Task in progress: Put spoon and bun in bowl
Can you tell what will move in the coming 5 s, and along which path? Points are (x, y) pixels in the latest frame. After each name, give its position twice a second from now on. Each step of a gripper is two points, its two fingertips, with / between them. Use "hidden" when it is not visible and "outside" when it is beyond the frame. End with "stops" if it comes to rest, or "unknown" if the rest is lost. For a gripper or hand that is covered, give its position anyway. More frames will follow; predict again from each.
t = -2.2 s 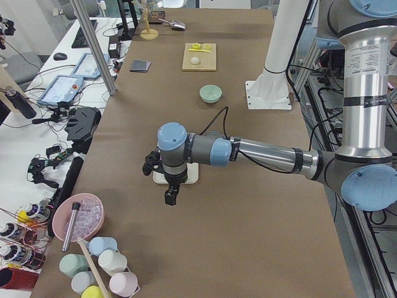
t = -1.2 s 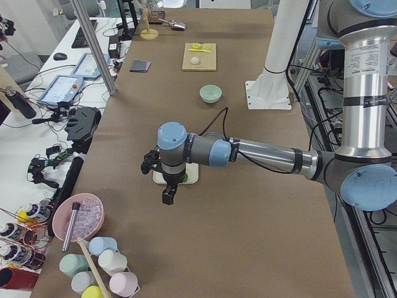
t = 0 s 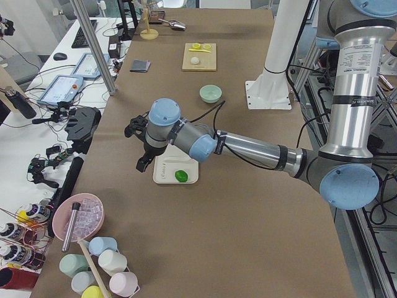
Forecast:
white spoon: (178, 159) (178, 159) (178, 159) (178, 159) (178, 159) (178, 159) (178, 159) (178, 159) (178, 153) (184, 128) (194, 102)
left gripper: (142, 172)/(138, 169) (149, 161)/(146, 159) (155, 151)/(153, 149) (160, 155)/(158, 153) (164, 162)/(163, 159) (168, 166)/(167, 164) (169, 165)/(169, 163) (171, 164)/(170, 162) (170, 157)/(170, 156) (180, 132)/(178, 130) (194, 106)/(192, 104)
right gripper: outside outside (193, 20)/(193, 18) (193, 28)/(193, 26) (193, 37)/(193, 35) (193, 43)/(193, 42) stops

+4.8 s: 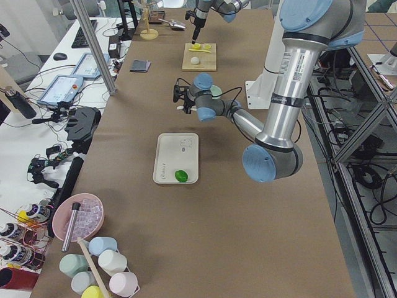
white spoon: (189, 109) (203, 92) (205, 92) (205, 94) hidden hidden hidden hidden hidden hidden hidden
white bun: (195, 60) (195, 60) (195, 60) (195, 60) (195, 60) (195, 60) (195, 60) (195, 60) (194, 62) (194, 64) (202, 75)
left gripper: (188, 114)/(185, 112) (204, 95)/(201, 94) (204, 95)/(201, 94) (202, 97)/(200, 96) (188, 114)/(185, 112) (181, 121)/(179, 119) stops
right gripper: (193, 44)/(193, 42) (193, 45)/(193, 43) (193, 45)/(193, 43) (192, 45)/(192, 43) (195, 56)/(195, 53) (196, 61)/(196, 59) (196, 61)/(196, 59) (195, 61)/(195, 59) (195, 63)/(194, 61) (195, 65)/(194, 63) (203, 75)/(201, 72)

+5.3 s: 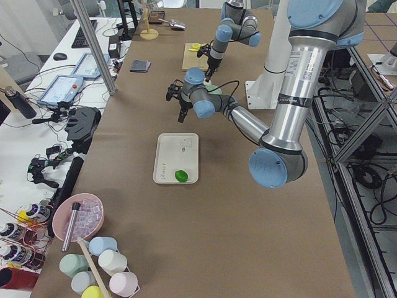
white bun: (208, 83) (210, 86) (213, 90) stops
left gripper: (181, 123)/(179, 121) (179, 125)/(177, 123) (176, 126)/(173, 124) (170, 139)/(166, 137) (164, 163)/(158, 160) (167, 193)/(160, 191) (171, 210)/(163, 208) (176, 212)/(168, 210) (179, 211)/(172, 210) stops
right gripper: (208, 82)/(207, 79) (201, 77)/(200, 75) (192, 70)/(191, 67) (187, 55)/(186, 52) (187, 33)/(187, 31) (200, 16)/(199, 14) (207, 7)/(206, 5) (209, 6)/(208, 5) outside outside outside

